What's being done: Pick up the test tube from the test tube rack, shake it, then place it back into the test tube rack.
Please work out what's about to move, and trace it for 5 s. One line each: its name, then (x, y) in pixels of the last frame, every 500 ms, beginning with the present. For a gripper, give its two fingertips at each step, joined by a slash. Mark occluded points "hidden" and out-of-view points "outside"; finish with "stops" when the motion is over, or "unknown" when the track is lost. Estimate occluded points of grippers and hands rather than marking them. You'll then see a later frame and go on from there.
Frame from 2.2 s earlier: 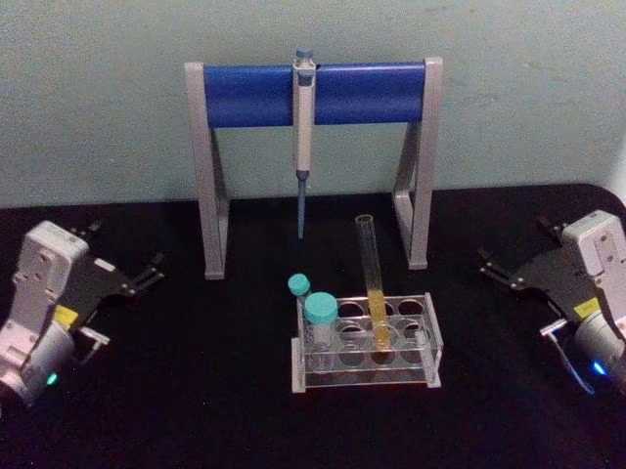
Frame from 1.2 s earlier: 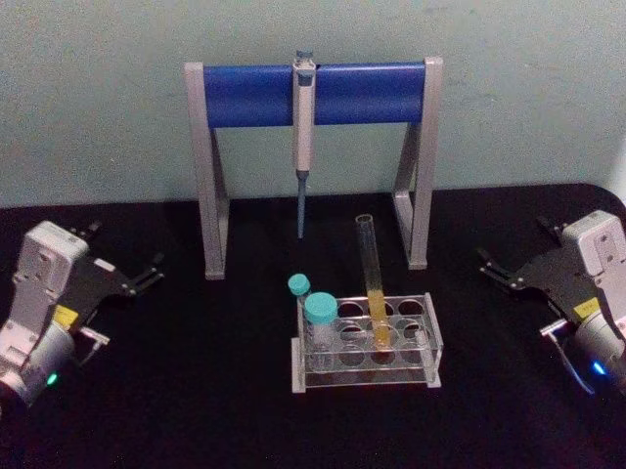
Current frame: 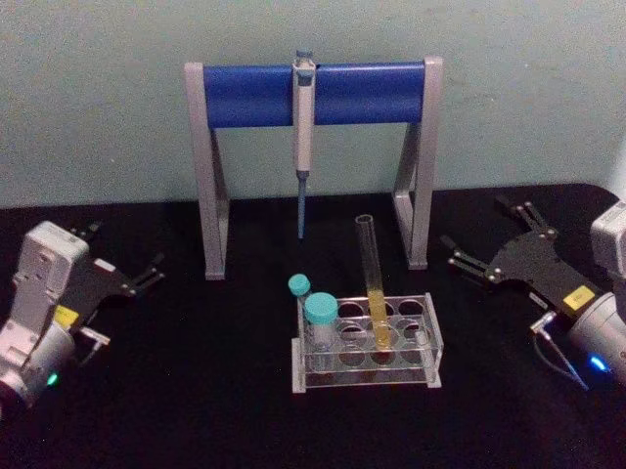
glass test tube with yellow liquid: (374, 286) (374, 286) (374, 286) (374, 286) (374, 286) (374, 286) (374, 286) (375, 285) (377, 276) (381, 259) (397, 220)
robot's right gripper: (449, 237)/(502, 199) (395, 263)/(438, 217) (371, 257)/(410, 218) (352, 260)/(391, 223) (345, 264)/(383, 228) (345, 264)/(383, 227) (351, 256)/(376, 232) (361, 249)/(370, 240) (361, 249)/(370, 240) (368, 228)/(377, 219) (392, 178)/(403, 169)

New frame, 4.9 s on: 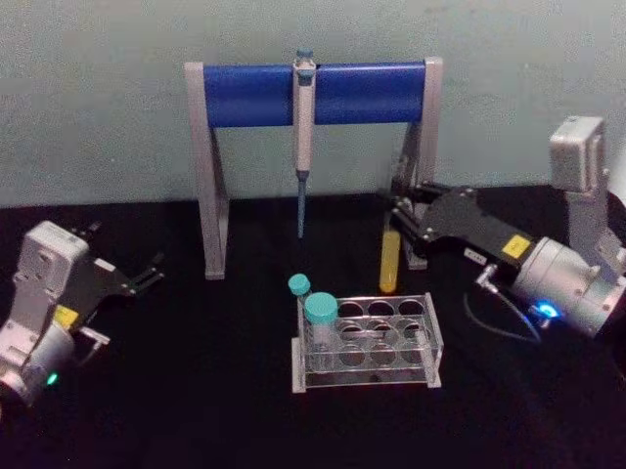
glass test tube with yellow liquid: (393, 225) (412, 203) (417, 226) (423, 249) (432, 227) (411, 204) (403, 222) (415, 241) (413, 214) (384, 220) (419, 242)
robot's right gripper: (385, 190)/(395, 181) (407, 167)/(419, 158) (386, 172)/(398, 162) (390, 215)/(398, 204) (430, 203)/(441, 191) (411, 169)/(422, 160) (387, 187)/(395, 178) (414, 208)/(424, 198) (410, 180)/(421, 170) (372, 189)/(382, 178) (409, 209)/(418, 198)

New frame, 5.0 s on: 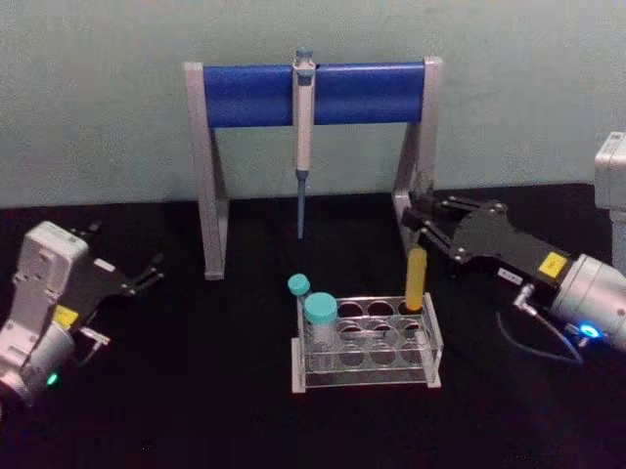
glass test tube with yellow liquid: (419, 242) (409, 214) (396, 214) (394, 229) (395, 239) (391, 246) (388, 253) (385, 260) (379, 271) (376, 281) (375, 285)
robot's right gripper: (409, 209)/(418, 198) (413, 174)/(425, 165) (387, 177)/(398, 167) (393, 198)/(402, 188) (392, 210)/(401, 200) (387, 216)/(396, 206) (383, 221)/(392, 211) (379, 229)/(388, 219) (372, 239)/(381, 229) (366, 250)/(375, 241) (364, 255)/(372, 245)

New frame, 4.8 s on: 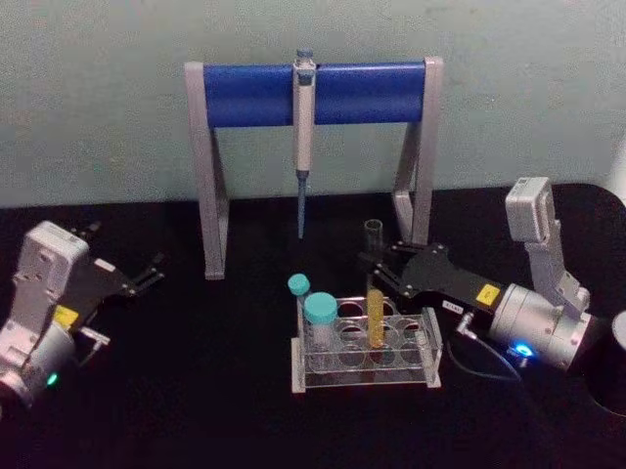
robot's right gripper: (364, 253)/(373, 244) (364, 255)/(373, 246) (365, 255)/(373, 245) (363, 256)/(374, 244) (353, 265)/(381, 235) (350, 270)/(386, 231) (354, 254)/(392, 214) (410, 185)/(462, 153) (439, 236)/(492, 217) (432, 255)/(482, 237) (432, 254)/(483, 236)

